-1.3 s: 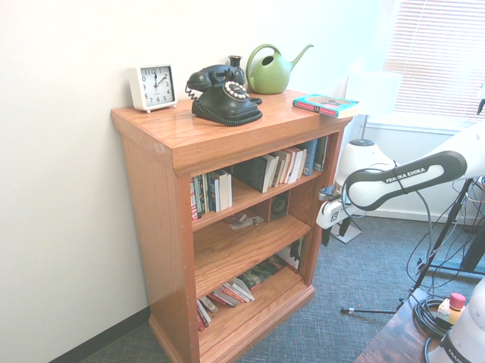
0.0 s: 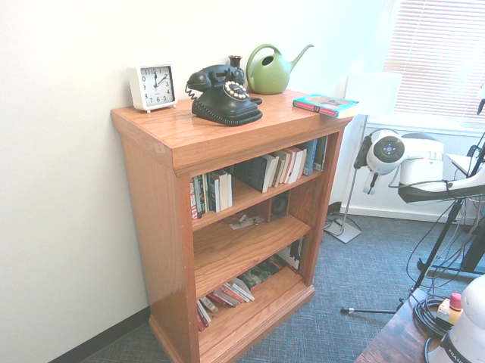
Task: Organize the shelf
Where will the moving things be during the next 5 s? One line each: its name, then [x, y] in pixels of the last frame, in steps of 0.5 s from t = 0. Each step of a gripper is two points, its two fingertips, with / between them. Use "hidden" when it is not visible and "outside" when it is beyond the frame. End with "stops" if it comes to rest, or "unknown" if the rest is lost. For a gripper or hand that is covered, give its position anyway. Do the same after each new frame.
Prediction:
teal and red book: [326, 105] [326, 105] [326, 105] [326, 105] [326, 105] [326, 105] [326, 104] [329, 106] [347, 115] [365, 125] [342, 149]
robot gripper: [368, 178]/[374, 153] [368, 152]/[375, 125] [356, 139]/[361, 112] [342, 131]/[347, 104] [336, 126]/[341, 99] [334, 122]/[338, 96] [334, 116]/[337, 100] [338, 114]/[340, 106] [356, 124]/[358, 117] [374, 134]/[377, 128] [350, 159]/[354, 153]

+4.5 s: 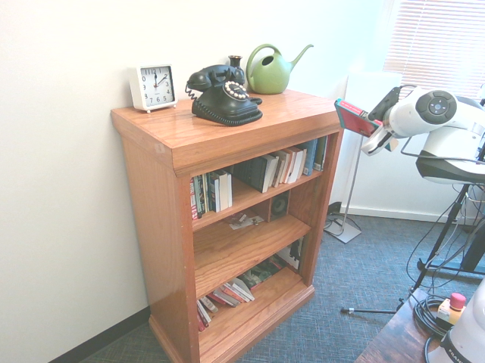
teal and red book: [365, 125] [342, 149] [319, 173] [296, 189] [274, 190] [259, 187] [252, 187] [244, 187] [240, 188] stops
robot gripper: [374, 134]/[377, 128] [350, 159]/[354, 153] [326, 183]/[331, 178] [303, 200]/[308, 194] [281, 199]/[286, 194] [265, 195]/[270, 191] [256, 196]/[262, 191] [247, 196]/[253, 192] [241, 197]/[249, 192] [240, 198]/[253, 190] [239, 199]/[256, 189]

